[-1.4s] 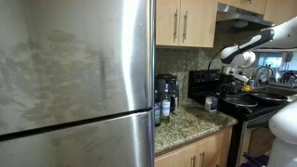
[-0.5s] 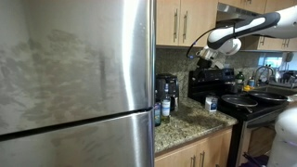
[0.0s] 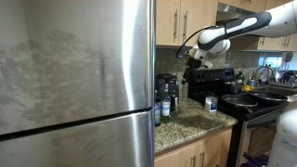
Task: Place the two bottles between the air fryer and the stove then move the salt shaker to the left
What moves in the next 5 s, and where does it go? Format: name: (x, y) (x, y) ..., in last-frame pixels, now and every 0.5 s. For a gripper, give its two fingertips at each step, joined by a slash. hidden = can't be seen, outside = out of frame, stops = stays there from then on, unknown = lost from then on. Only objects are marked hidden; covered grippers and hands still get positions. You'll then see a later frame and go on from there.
clear bottle with white label: (166, 105) (166, 105) (166, 105) (166, 105) (166, 105) (166, 105) (166, 105) (170, 101) (175, 96) (189, 87) (197, 84)
gripper: (185, 82)/(183, 84) (168, 77)/(162, 81) (171, 78)/(163, 79) (171, 79)/(163, 80) (170, 87)/(162, 88) (169, 89)/(162, 89) (166, 90)/(164, 90) (165, 88)/(163, 89) (171, 81)/(169, 82) (192, 70)/(190, 70) (202, 66)/(200, 66)

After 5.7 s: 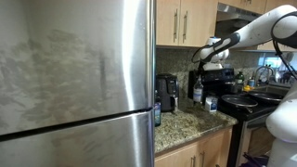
clear bottle with white label: (198, 92) (193, 92) (190, 91) (189, 91) stops
gripper: (200, 79)/(198, 79) (196, 80)/(193, 80) (194, 81)/(192, 81) (191, 81)/(189, 80) (190, 80)/(188, 80) (193, 80)/(190, 80) (194, 79)/(187, 79) (197, 80)/(188, 81) (201, 84)/(193, 86) (204, 85)/(196, 88) (193, 87)/(188, 89)

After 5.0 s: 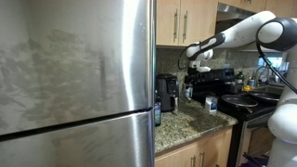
dark green oil bottle: (156, 110) (156, 110) (156, 110) (156, 110) (156, 110) (156, 110) (156, 110) (156, 110) (156, 110) (157, 109) (167, 106)
gripper: (193, 87)/(188, 89) (191, 79)/(188, 79) (177, 82)/(176, 82) (169, 84)/(167, 85) (158, 84)/(154, 86) (157, 84)/(153, 87) (157, 87)/(153, 90) (156, 89)/(153, 90) (155, 89)/(154, 90) (155, 89)/(154, 90) (163, 88)/(161, 88)

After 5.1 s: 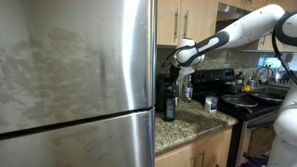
dark green oil bottle: (170, 105) (187, 102) (202, 100) (197, 98) (193, 97) (191, 97) (189, 96) (188, 95) (185, 94) stops
gripper: (170, 86)/(168, 87) (195, 81)/(193, 81) (206, 80)/(204, 80) (204, 83)/(202, 83) (199, 82)/(196, 82) (196, 82)/(194, 82) (194, 81)/(192, 81) (191, 80)/(189, 80) (189, 80)/(187, 79) (185, 79)/(183, 79) (187, 78)/(185, 78)

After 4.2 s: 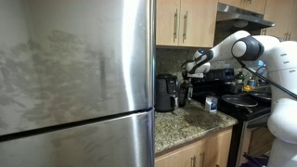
gripper: (187, 79)/(185, 79) (186, 79)/(184, 79) (187, 78)/(185, 79) (189, 79)/(185, 79) (194, 78)/(186, 78) (210, 81)/(200, 81) (215, 82)/(204, 83) (221, 89)/(210, 89) (220, 92)/(210, 91) (219, 95)/(209, 93) (217, 97)/(210, 96)

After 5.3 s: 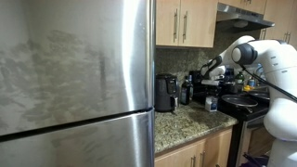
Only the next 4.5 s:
salt shaker with blue label: (211, 103) (205, 100) (202, 99) (195, 101) (183, 106) (172, 111) (158, 117) (151, 121) (154, 121) (156, 121)
gripper: (216, 97)/(210, 96) (210, 94)/(204, 93) (204, 91)/(198, 91) (199, 94)/(193, 93) (182, 96)/(176, 97) (172, 102)/(167, 103) (159, 105)/(155, 107) (153, 109)/(148, 110) (157, 110)/(152, 112) (156, 107)/(148, 110)

